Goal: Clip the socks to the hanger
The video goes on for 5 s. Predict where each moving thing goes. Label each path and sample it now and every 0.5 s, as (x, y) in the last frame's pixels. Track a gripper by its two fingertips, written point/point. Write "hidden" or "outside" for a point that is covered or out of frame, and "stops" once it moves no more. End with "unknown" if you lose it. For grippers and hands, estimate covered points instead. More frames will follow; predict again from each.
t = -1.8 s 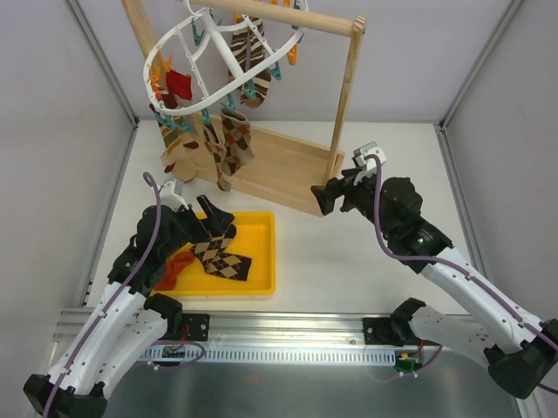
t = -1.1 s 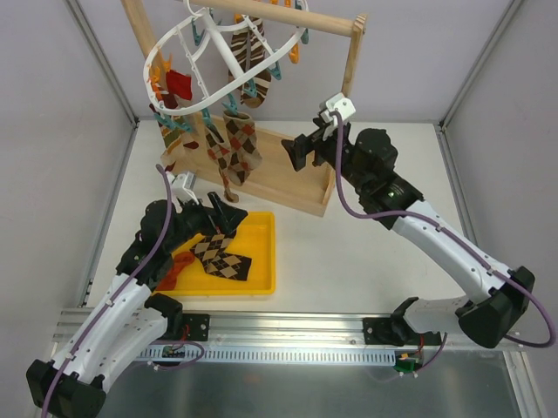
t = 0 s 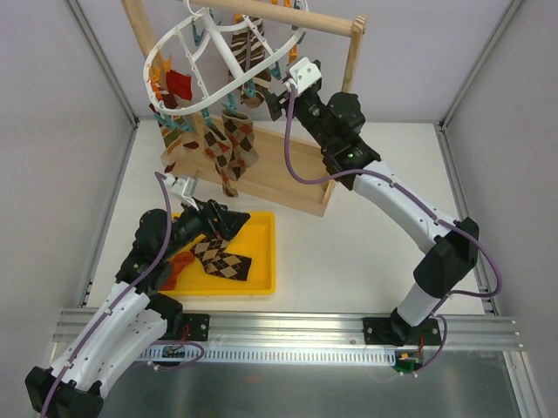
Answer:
orange sock: (174, 270) (174, 270) (174, 270) (174, 270) (174, 270) (174, 270) (174, 270) (174, 270) (176, 270) (189, 260) (220, 235)
robot's left gripper: (228, 206)/(249, 213) (227, 206)/(248, 213) (226, 205)/(248, 212) (226, 206)/(248, 214) (224, 210)/(246, 216) (208, 228)/(232, 222) (191, 245)/(215, 230) (166, 264)/(182, 239) (174, 261)/(183, 249) (185, 245)/(186, 245) (228, 221)/(229, 220)
robot's right gripper: (262, 86)/(287, 66) (261, 79)/(284, 61) (262, 64)/(286, 49) (267, 57)/(274, 53) (263, 64)/(268, 61) (260, 72)/(264, 70) stops

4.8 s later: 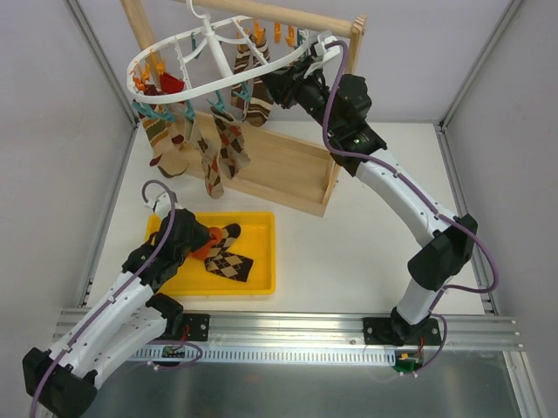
orange sock: (205, 243) (243, 222) (261, 172) (266, 141) (267, 127) (270, 119) stops
white round clip hanger: (218, 59) (218, 59) (219, 60) (223, 55) (227, 51) (227, 50) (227, 50) (229, 48) stops
robot's left gripper: (207, 228)/(207, 227) (242, 208)/(242, 208) (261, 152)/(262, 152) (258, 123)/(258, 123) (265, 115)/(266, 115) (266, 98)/(266, 98) (269, 99)/(269, 98) (271, 97)/(271, 97) (273, 97)/(273, 97) stops

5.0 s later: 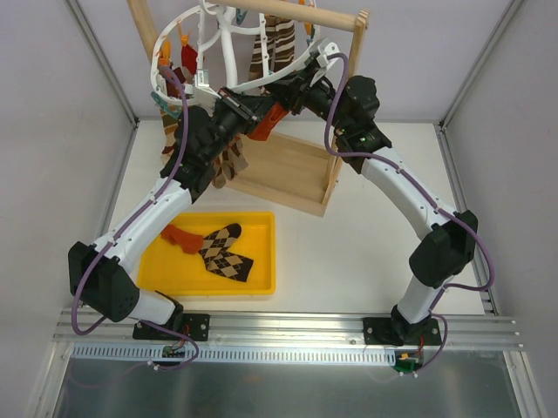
robot's left gripper: (276, 97)/(276, 96) (274, 95)/(274, 95) (269, 93)/(269, 93) (270, 94)/(270, 94) (271, 94)/(271, 93) (270, 94)/(271, 93) (267, 98)/(267, 97) (241, 103)/(256, 94) (205, 101)/(234, 95) (200, 80)/(230, 79) (209, 82)/(236, 84)
robot's right gripper: (265, 83)/(269, 80) (265, 83)/(269, 80) (265, 82)/(268, 80) (265, 84)/(269, 81) (265, 83)/(269, 80) (258, 97)/(279, 83) (278, 101)/(306, 84) (289, 104)/(319, 90) (296, 122)/(325, 106) (299, 120)/(329, 103) (299, 118)/(328, 102)

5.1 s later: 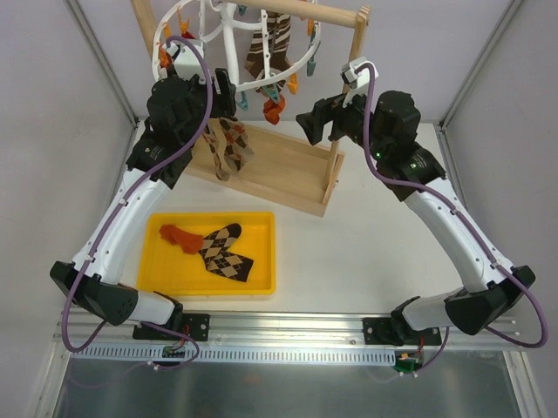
orange sock: (274, 109) (259, 116) (263, 120) (264, 114) (269, 110) (268, 113) (264, 117) (265, 117) (269, 118) (262, 122) (257, 122)
robot's left gripper: (207, 82)/(233, 84) (193, 87)/(218, 87) (175, 87)/(201, 84) (175, 90)/(199, 87) (187, 90)/(216, 92) (212, 88)/(240, 106) (233, 80)/(253, 103) (246, 81)/(251, 87) (245, 84)/(249, 89) (234, 85)/(238, 91) (230, 86)/(234, 92)
robot's right gripper: (299, 116)/(327, 100) (296, 113)/(322, 98) (282, 118)/(304, 100) (269, 104)/(290, 85) (273, 94)/(282, 86) (264, 99)/(270, 92) (259, 103)/(264, 97) (257, 109)/(268, 96) (283, 94)/(299, 79) (280, 96)/(296, 79) (271, 97)/(286, 77)

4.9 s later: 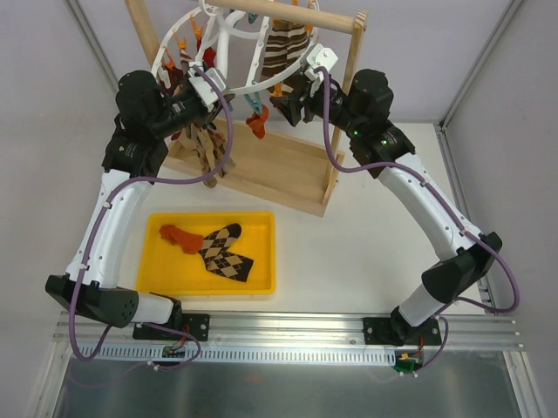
robot's left gripper: (230, 86)/(234, 92) (228, 87)/(232, 92) (227, 87)/(231, 92) (225, 88)/(228, 91) (225, 88)/(227, 91) (224, 89)/(225, 90) (211, 76)/(235, 106) (171, 133)/(206, 145) (175, 226)/(202, 209) (169, 242)/(185, 219) (168, 235)/(179, 216)
robot's right gripper: (271, 98)/(287, 78) (265, 98)/(278, 81) (261, 95)/(279, 72) (260, 101)/(279, 79) (262, 96)/(275, 79) (265, 88)/(269, 83) (262, 85)/(266, 81) (263, 89)/(267, 85) (262, 91)/(266, 87) stops

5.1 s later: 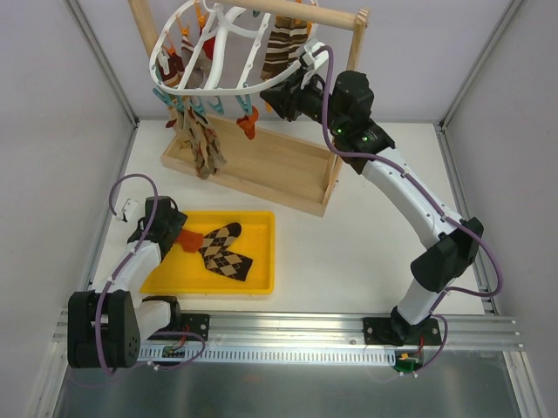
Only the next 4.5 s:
orange sock: (182, 238) (182, 231) (200, 213) (254, 192) (268, 161) (267, 147) (264, 139) (267, 137) stops
robot's left gripper: (169, 236)/(179, 217) (173, 230)/(173, 229) (181, 195)/(181, 195) (256, 191)/(257, 192) (273, 151)/(274, 152) (269, 140)/(270, 140) (263, 130)/(264, 130) (268, 127)/(269, 128) stops

